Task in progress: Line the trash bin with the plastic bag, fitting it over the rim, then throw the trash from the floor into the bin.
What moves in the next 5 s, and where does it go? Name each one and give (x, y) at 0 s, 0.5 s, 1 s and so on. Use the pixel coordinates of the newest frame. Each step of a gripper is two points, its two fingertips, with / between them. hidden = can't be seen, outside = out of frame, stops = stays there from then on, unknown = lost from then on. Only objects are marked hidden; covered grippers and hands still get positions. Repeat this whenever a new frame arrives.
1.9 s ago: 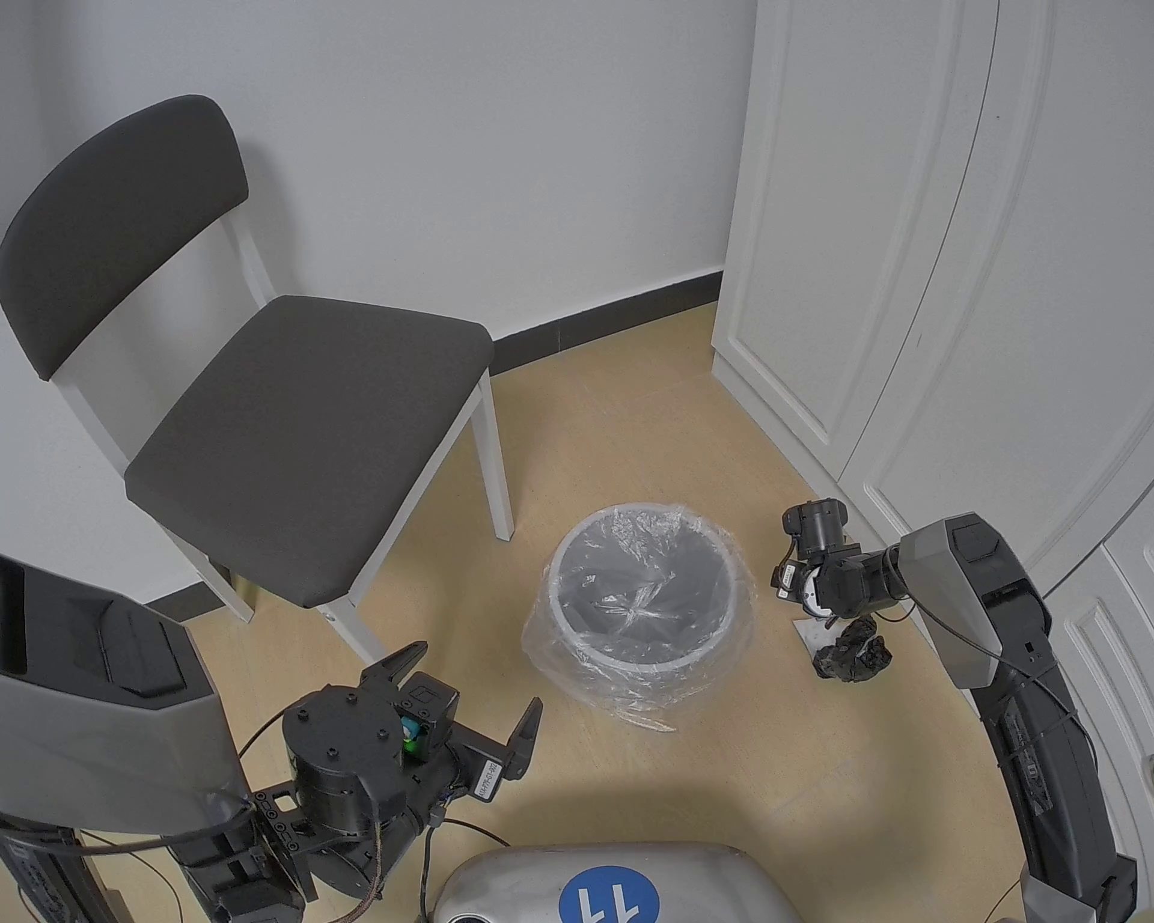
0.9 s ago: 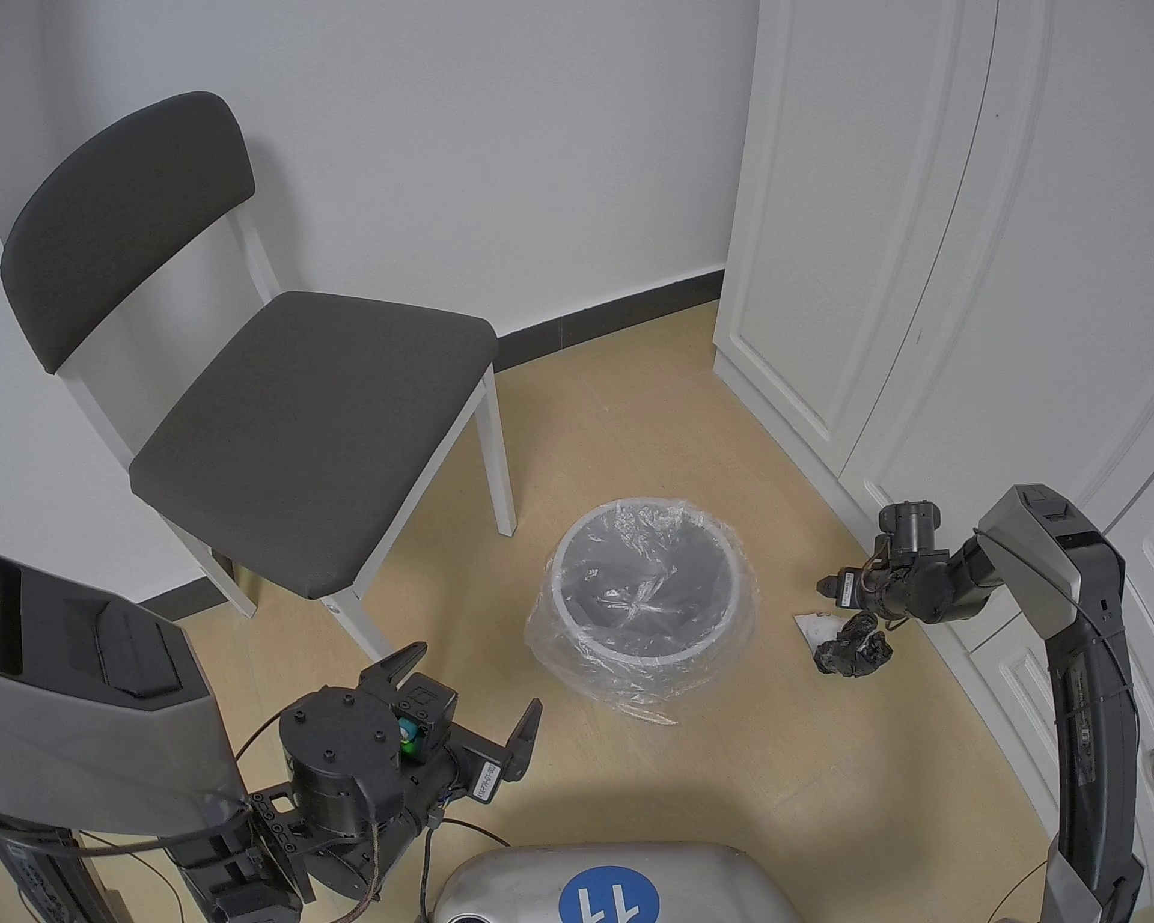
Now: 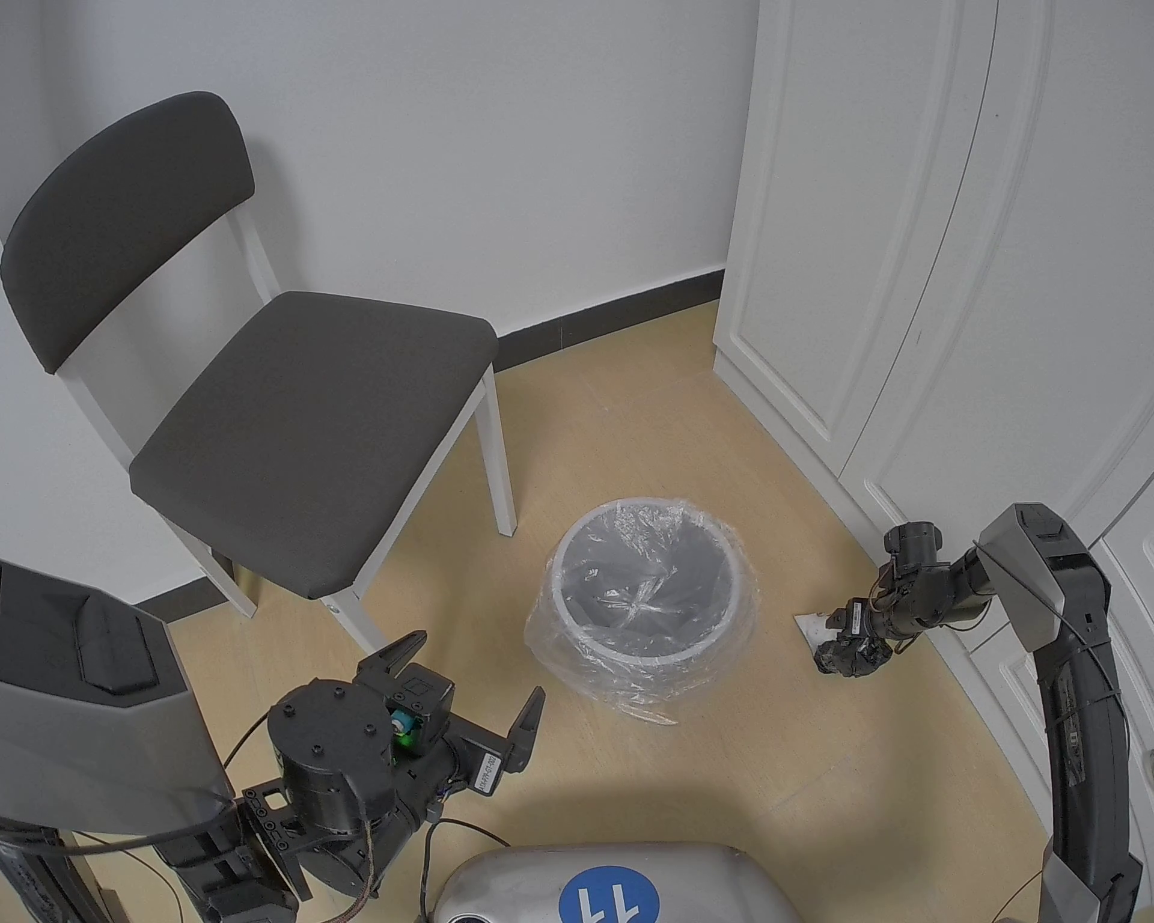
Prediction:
crumpled black plastic trash: (853, 647) (848, 646) (846, 645) (855, 635) (876, 566) (856, 515) (789, 505) (723, 539) (683, 581) (689, 603) (705, 620)
white printed wrapper: (824, 631) (819, 631) (817, 631) (824, 624) (844, 550) (813, 492) (732, 483) (665, 522) (631, 565) (634, 589) (645, 609)
robot's left gripper: (423, 639)/(534, 692) (409, 610)/(528, 664) (409, 606)/(533, 667) (408, 599)/(533, 659) (404, 591)/(532, 650) (397, 584)/(523, 642) (391, 574)/(518, 633) (387, 569)/(516, 627) (385, 567)/(514, 628) stops
robot's right gripper: (832, 625)/(887, 627) (842, 630)/(864, 631) (852, 631)/(856, 631) (860, 619)/(863, 619) (884, 547)/(887, 547) (870, 488)/(873, 488) (804, 478)/(809, 477) (729, 523)/(734, 522) (683, 566)/(688, 565) (690, 607)/(694, 606) (717, 638)/(721, 636)

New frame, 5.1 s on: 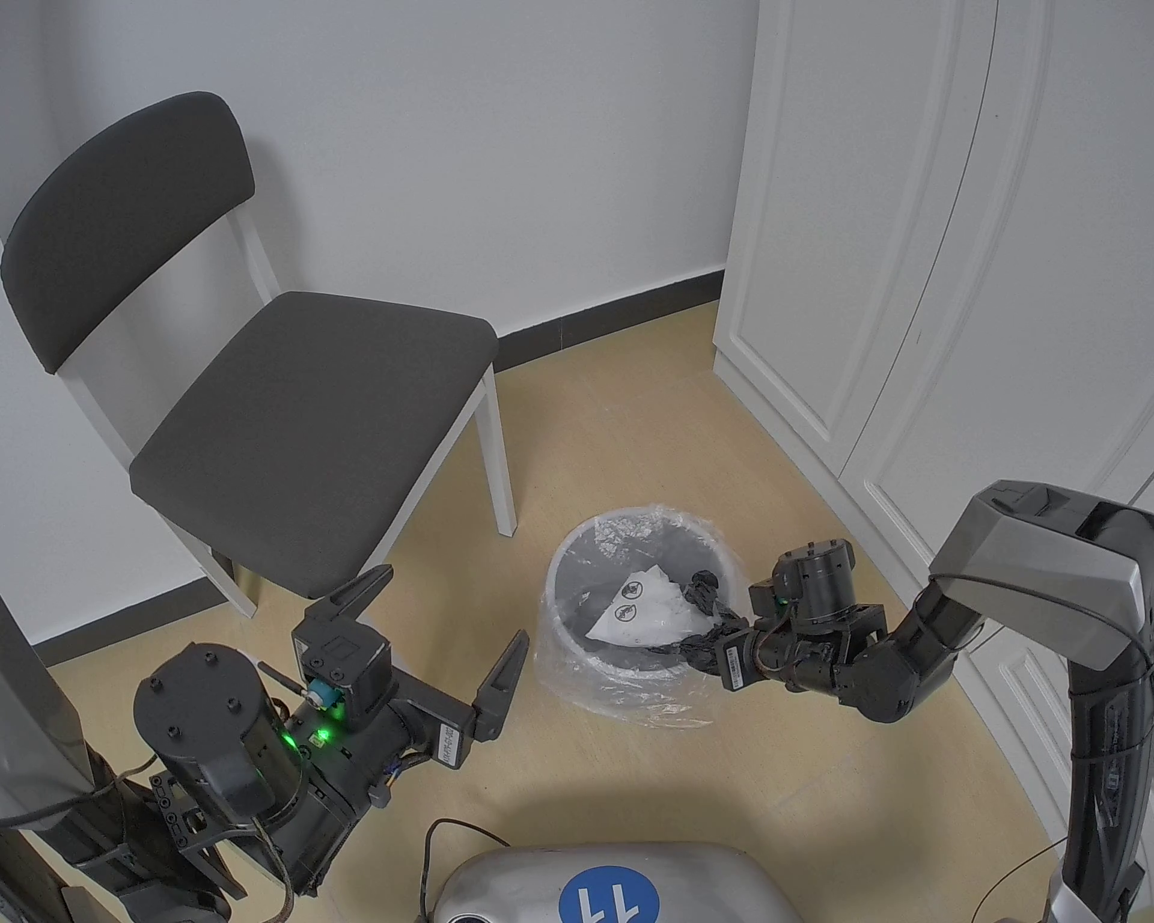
crumpled black plastic trash: (709, 624) (691, 609) (673, 595) (671, 631) (658, 626) (644, 627) (647, 631) (646, 623) stops
white printed wrapper: (647, 613) (640, 596) (633, 579) (626, 618) (620, 608) (611, 608) (616, 614) (615, 604) (612, 595) (610, 602) (608, 606)
robot's left gripper: (389, 575)/(517, 636) (389, 575)/(517, 637) (390, 575)/(518, 637) (388, 572)/(518, 634) (387, 572)/(517, 634) (374, 545)/(508, 609) (371, 544)/(505, 608) (371, 545)/(505, 609) (368, 538)/(504, 602) stops
robot's right gripper: (725, 638)/(729, 636) (718, 587)/(722, 586) (676, 582)/(680, 581) (674, 617)/(679, 616) (663, 601)/(667, 601) (647, 602)/(651, 603) (660, 631)/(664, 632) (647, 597)/(652, 598) (641, 579)/(645, 580) (642, 626)/(646, 627) (631, 596)/(635, 597)

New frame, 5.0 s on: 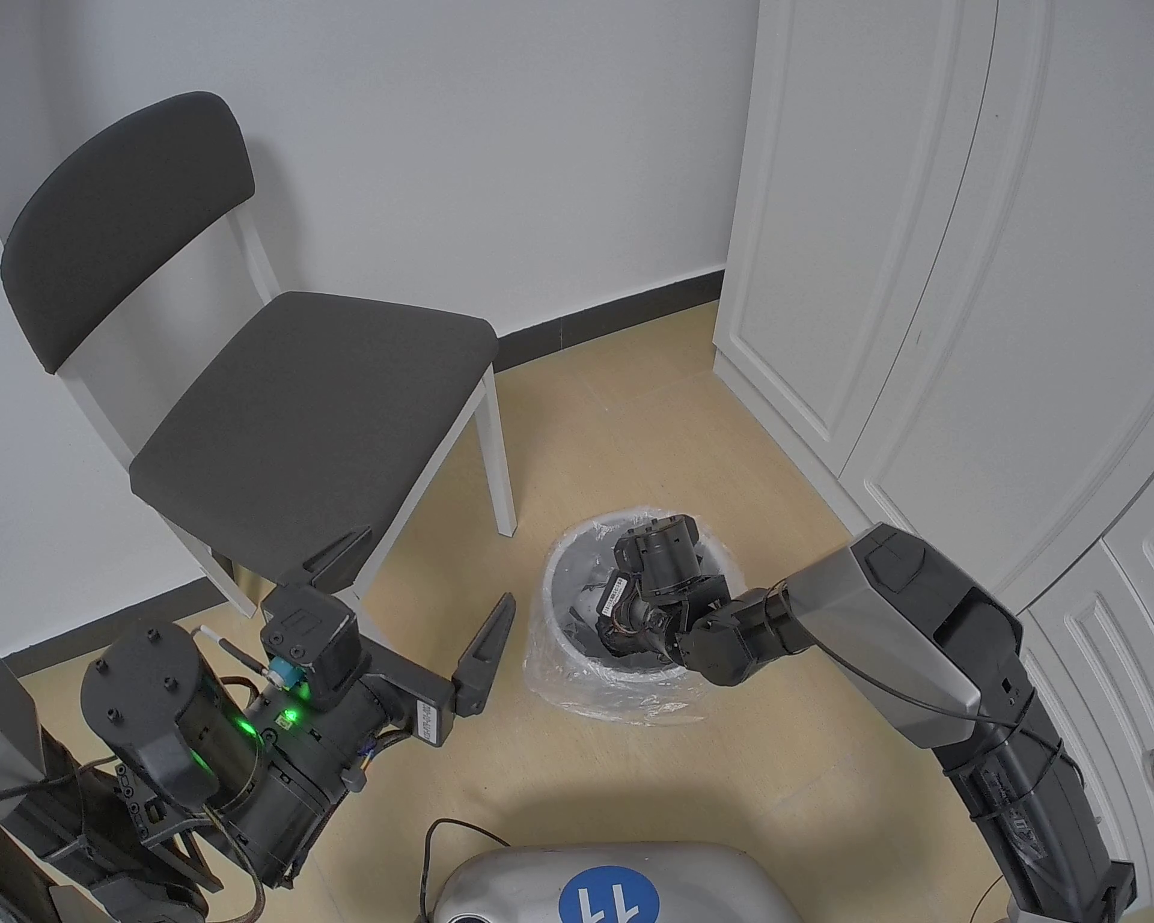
robot's left gripper: (367, 536)/(504, 600) (368, 537)/(505, 602) (368, 536)/(505, 600) (368, 535)/(505, 599) (370, 535)/(509, 602) (358, 514)/(505, 587) (276, 456)/(416, 507) (159, 366)/(281, 379) (89, 339)/(199, 327) outside/(50, 343) outside
robot's right gripper: (630, 594)/(634, 596) (633, 607)/(637, 609) (636, 602)/(640, 603) (600, 576)/(665, 606) (603, 567)/(675, 593) (682, 571)/(769, 569) (875, 545)/(953, 513) (1052, 512)/(1118, 504) (1120, 590)/outside outside outside

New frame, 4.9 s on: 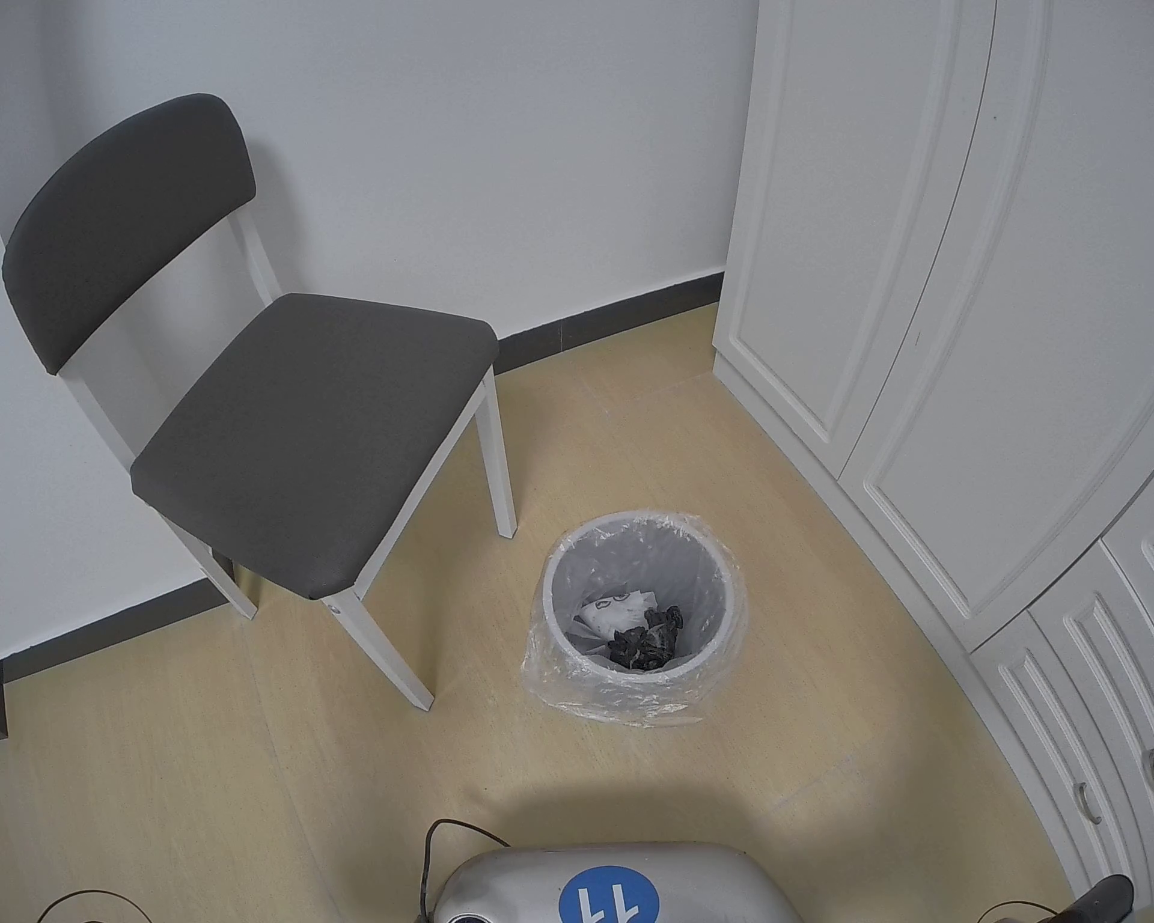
robot's left gripper: outside outside outside outside outside/(50, 757) (0, 760)/(66, 767) (13, 756)/(89, 781) (18, 756)/(96, 786) (22, 758)/(99, 788) (26, 761)/(101, 790) (53, 774)/(135, 817)
robot's right gripper: outside outside outside outside outside outside (1136, 733)/outside (1126, 736)/outside (1091, 767)/(1152, 729) (1095, 764)/(1151, 733) (1075, 785)/(1136, 744)

